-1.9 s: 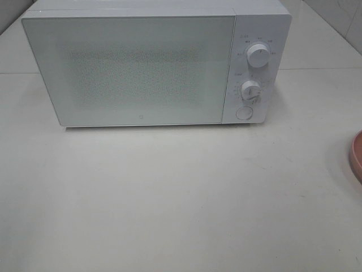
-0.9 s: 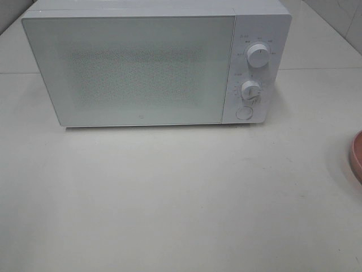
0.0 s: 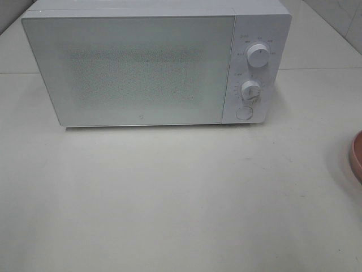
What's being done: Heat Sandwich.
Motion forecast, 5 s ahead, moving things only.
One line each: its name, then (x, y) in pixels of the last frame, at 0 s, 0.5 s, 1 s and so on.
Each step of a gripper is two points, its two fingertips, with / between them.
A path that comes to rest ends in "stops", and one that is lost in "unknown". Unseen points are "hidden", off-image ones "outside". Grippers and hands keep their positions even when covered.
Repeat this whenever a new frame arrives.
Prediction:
black robot gripper: outside outside (303, 83)/(303, 75) (286, 113)/(288, 97) (265, 150)/(269, 124) (267, 153)/(270, 131) (274, 147)/(275, 133) (276, 143)/(275, 133) (273, 141)/(272, 132) (271, 138)/(269, 131) (262, 128)/(261, 122)

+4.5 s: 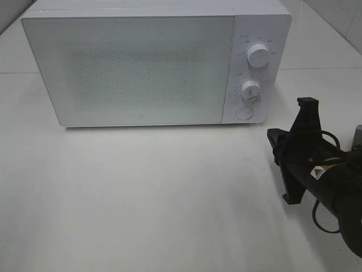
white microwave door: (135, 73) (135, 73) (135, 73) (135, 73) (135, 73) (131, 82) (126, 94) (100, 115) (81, 127) stops
black robot gripper: (271, 138)/(269, 131) (262, 128)/(261, 122) (253, 117)/(252, 112) (247, 115)/(246, 110) (241, 115)/(240, 111) (240, 115)/(239, 111) (240, 115)/(239, 111) (240, 114)/(239, 110) (240, 114)/(239, 110) (240, 116)/(239, 111) (243, 123)/(242, 119)

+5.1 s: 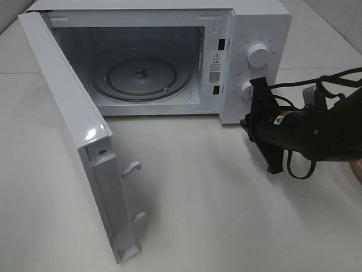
black robot gripper: (243, 125)/(242, 121) (259, 154)/(253, 145) (274, 183)/(265, 170) (300, 186)/(291, 172) (329, 174)/(325, 161) (344, 172)/(352, 154) (337, 170)/(359, 153) (333, 181)/(359, 161) (332, 189)/(360, 169) (344, 186)/(360, 175) (354, 184)/(360, 178)

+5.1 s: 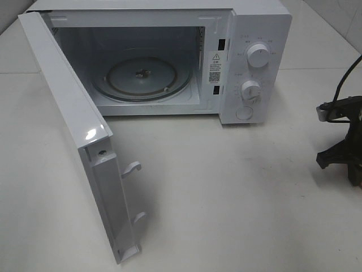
pink plate with sandwich: (361, 161) (361, 159) hidden hidden hidden hidden (360, 148) (347, 158) (319, 163) (286, 160) (251, 144)
black robot gripper: (355, 185)/(360, 179) (361, 176)/(361, 170) (361, 175)/(361, 169) (361, 177)/(361, 170) (361, 178)/(361, 172) (360, 177)/(361, 170) (353, 176)/(356, 169) (335, 176)/(337, 168) (318, 178)/(319, 167) (297, 169)/(297, 157) (271, 141)/(271, 127)

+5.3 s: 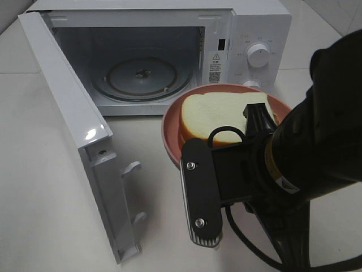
pink plate with sandwich: (230, 135) (219, 132) (214, 131) (207, 129) (195, 120) (179, 111) (164, 104) (149, 96) (140, 89) (136, 80) (138, 69)
black robot gripper: (256, 125)/(255, 109) (245, 116)/(242, 101) (244, 111)/(240, 98) (241, 108)/(237, 95) (229, 101)/(225, 87) (211, 92)/(207, 78) (192, 84)/(188, 71) (174, 77)/(170, 64) (161, 69)/(158, 56) (154, 61)/(151, 48) (152, 53)/(149, 41)

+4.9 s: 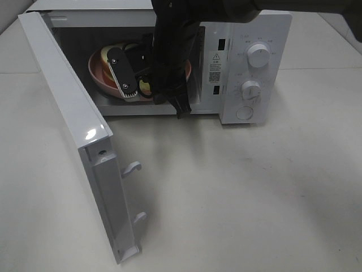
pink plate with sandwich: (139, 71) (135, 68) (136, 73) (140, 78) stops
black robot gripper: (153, 53)/(150, 41) (149, 53)/(147, 42) (149, 60)/(147, 50) (153, 69)/(149, 55) (156, 74)/(152, 51) (162, 76)/(159, 49) (176, 82)/(172, 53) (189, 88)/(187, 56) (203, 95)/(202, 60) (231, 111)/(231, 72) (262, 125)/(266, 83)

